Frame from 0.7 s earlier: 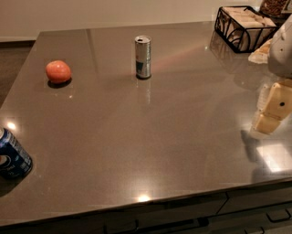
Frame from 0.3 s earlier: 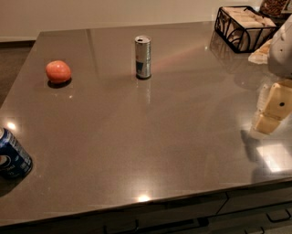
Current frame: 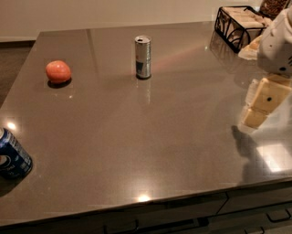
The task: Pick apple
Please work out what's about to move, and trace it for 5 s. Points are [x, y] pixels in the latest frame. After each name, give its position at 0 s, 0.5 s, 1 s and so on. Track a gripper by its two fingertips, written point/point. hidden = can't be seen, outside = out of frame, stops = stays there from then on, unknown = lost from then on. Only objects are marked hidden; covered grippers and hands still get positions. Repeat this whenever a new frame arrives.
robot gripper: [245, 131]/[244, 112] [198, 119]/[198, 103] [148, 111]/[148, 96] [102, 104]/[103, 90] [68, 98]/[70, 85] [57, 92]/[59, 79] [53, 89]/[56, 77] [52, 88]/[56, 75] [47, 86]/[57, 71] [50, 82]/[57, 71] [50, 77]/[57, 68]

